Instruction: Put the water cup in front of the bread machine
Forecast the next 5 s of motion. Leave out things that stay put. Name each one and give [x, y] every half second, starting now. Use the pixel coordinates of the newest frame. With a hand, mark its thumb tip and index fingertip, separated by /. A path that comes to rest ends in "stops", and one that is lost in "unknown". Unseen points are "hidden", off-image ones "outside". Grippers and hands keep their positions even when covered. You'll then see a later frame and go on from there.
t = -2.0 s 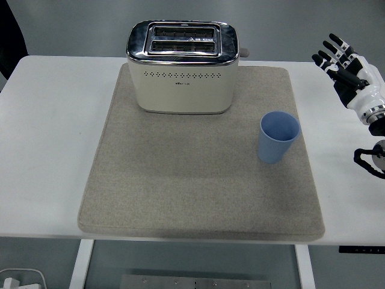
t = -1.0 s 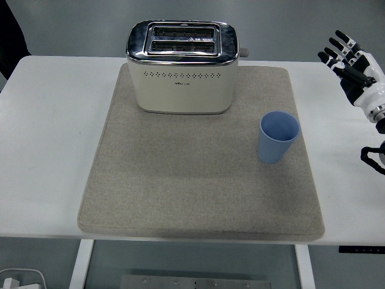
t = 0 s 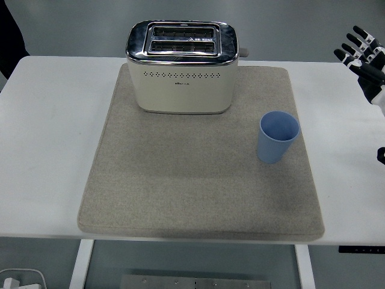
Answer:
blue plastic cup: [278, 136] [278, 136] [278, 136] [278, 136] [278, 136] [278, 136] [277, 136] [274, 134] [272, 135] [266, 133] [268, 123]
black and white robot hand: [335, 51]/[354, 28] [337, 66]/[355, 39] [334, 91]/[348, 54] [324, 141]/[333, 100] [303, 161]/[308, 119] [283, 161]/[289, 118] [272, 155]/[279, 116] [264, 149]/[269, 109] [261, 152]/[267, 116] [255, 151]/[262, 118] [255, 142]/[264, 111]

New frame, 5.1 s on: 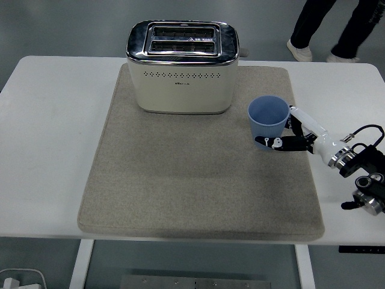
blue plastic cup: [268, 121] [261, 106] [211, 108] [165, 119] [173, 117] [175, 116] [175, 118] [174, 121] [178, 122] stops
black and white robot hand: [256, 139]/[265, 108] [246, 125]/[258, 93] [198, 127]/[209, 95] [155, 137]/[165, 105] [162, 134]/[171, 104] [165, 133]/[174, 103] [167, 135]/[175, 99] [167, 137]/[173, 93] [170, 136]/[175, 92] [187, 134]/[192, 90] [230, 128]/[236, 86]

